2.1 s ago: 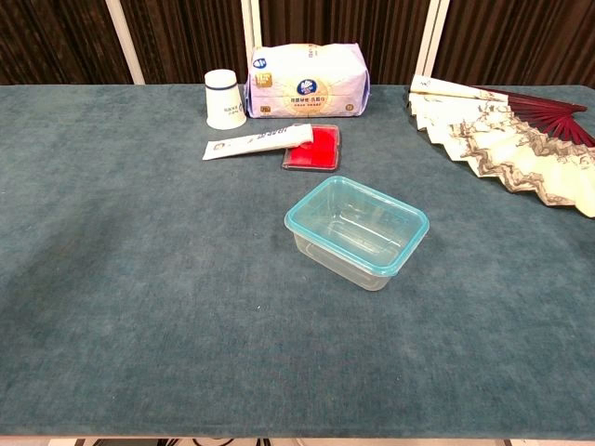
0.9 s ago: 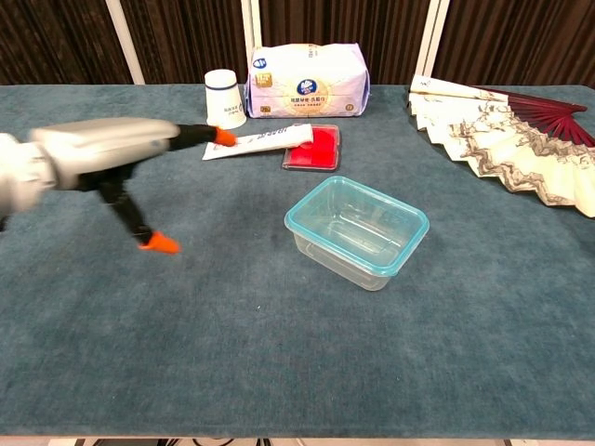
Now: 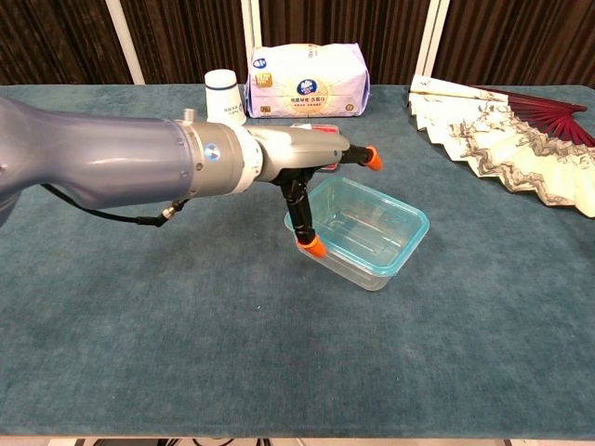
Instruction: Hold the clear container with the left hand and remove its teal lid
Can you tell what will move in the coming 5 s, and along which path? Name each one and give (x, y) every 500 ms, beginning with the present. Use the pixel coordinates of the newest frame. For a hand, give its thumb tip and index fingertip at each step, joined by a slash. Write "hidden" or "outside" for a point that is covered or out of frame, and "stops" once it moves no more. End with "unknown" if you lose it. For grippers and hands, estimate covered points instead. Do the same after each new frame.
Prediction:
clear plastic container: (357, 234) (365, 230) (348, 226) (319, 235) (329, 249) (341, 253) (359, 259) stops
teal plastic lid: (357, 225) (365, 221) (348, 217) (319, 226) (329, 240) (341, 245) (359, 252) stops
left robot hand: (324, 256)/(380, 169) (347, 266)/(393, 185) (327, 260)/(379, 180) (292, 269)/(356, 192) (304, 284)/(366, 205) (318, 289)/(376, 209) (338, 295)/(390, 212) (345, 299)/(390, 213) stops
right robot hand: outside outside outside outside outside (479, 314)/(450, 177) (441, 306)/(425, 173) (430, 313)/(423, 184) (421, 319)/(421, 192) (410, 311)/(416, 186) (406, 310)/(416, 188)

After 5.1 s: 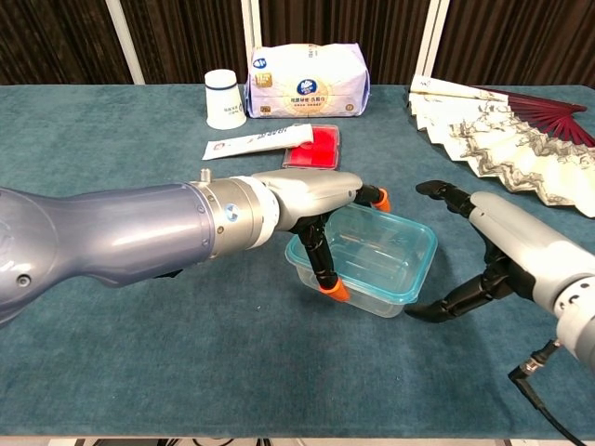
clear plastic container: (361, 261) (361, 261) (360, 258) (359, 256) (358, 256) (360, 254) (358, 252) (358, 246) (368, 267) (365, 263) (358, 252)
teal plastic lid: (362, 253) (362, 252) (362, 249) (361, 246) (360, 242) (362, 239) (361, 237) (360, 229) (369, 226) (370, 217) (368, 208)
left robot hand: (348, 300)/(388, 212) (347, 300)/(388, 211) (346, 297)/(388, 210) (344, 294)/(388, 208) (341, 292)/(387, 208) (345, 289)/(389, 206) (346, 286)/(388, 206) (348, 279)/(386, 202) (352, 301)/(398, 222) (348, 294)/(398, 208) (341, 283)/(393, 191)
right robot hand: (405, 310)/(416, 189) (399, 308)/(414, 187) (395, 302)/(414, 182) (394, 293)/(417, 173) (394, 284)/(420, 163) (399, 281)/(425, 162) (399, 281)/(425, 160) (399, 269)/(426, 146) (400, 251)/(436, 136) (404, 246)/(427, 161) (415, 236)/(418, 189)

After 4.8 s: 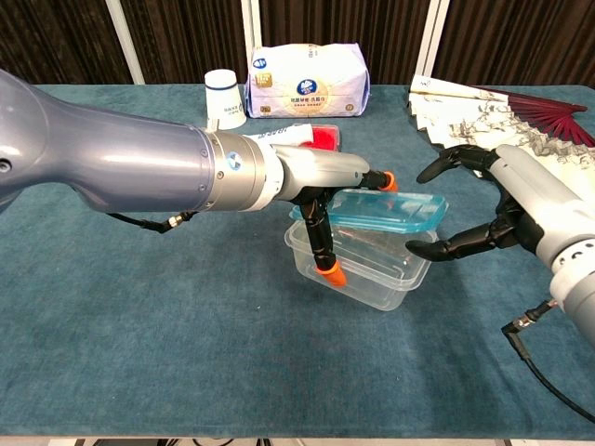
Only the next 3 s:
clear plastic container: (361, 255) (354, 249) (358, 253) (355, 258) (340, 273) stops
teal plastic lid: (369, 210) (365, 205) (377, 191) (387, 183) (453, 153) (519, 169) (507, 181)
left robot hand: (344, 285)/(395, 193) (337, 279)/(390, 189) (324, 258)/(381, 167) (289, 228)/(349, 135) (244, 164)/(289, 58) (141, 160)/(192, 36) (53, 185)/(104, 51)
right robot hand: (406, 244)/(418, 181) (428, 224)/(417, 202) (434, 205)/(434, 192) (445, 194)/(439, 190) (497, 129)/(489, 130) (558, 138)/(548, 127) (572, 140)/(593, 123)

